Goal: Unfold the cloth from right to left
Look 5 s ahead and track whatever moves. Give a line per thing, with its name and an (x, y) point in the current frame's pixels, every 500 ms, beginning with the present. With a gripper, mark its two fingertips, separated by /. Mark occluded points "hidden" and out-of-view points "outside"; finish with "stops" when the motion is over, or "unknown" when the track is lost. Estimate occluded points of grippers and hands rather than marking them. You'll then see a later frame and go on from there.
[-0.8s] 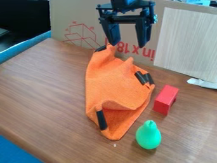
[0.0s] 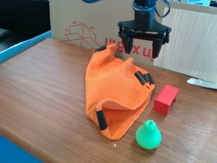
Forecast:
orange cloth: (116, 91) (116, 91) (116, 91) (116, 91) (116, 91) (115, 91) (112, 93) (108, 95) (100, 96) (94, 93) (87, 93)
black robot gripper: (128, 53)/(155, 58) (132, 65)/(157, 70) (137, 78)/(161, 84) (136, 80)/(160, 86) (137, 85)/(156, 91) (137, 88)/(144, 90) (112, 79)/(119, 81) (87, 70)/(93, 71) (58, 63)/(63, 64) (38, 63)/(44, 64) (23, 67)/(29, 66)

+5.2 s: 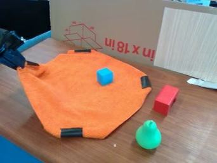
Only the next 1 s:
orange cloth: (85, 93) (78, 90) (74, 90)
blue cube: (105, 77) (103, 76) (99, 77)
black robot gripper: (18, 69)/(23, 67) (6, 73)/(11, 71) (0, 79)/(2, 78)

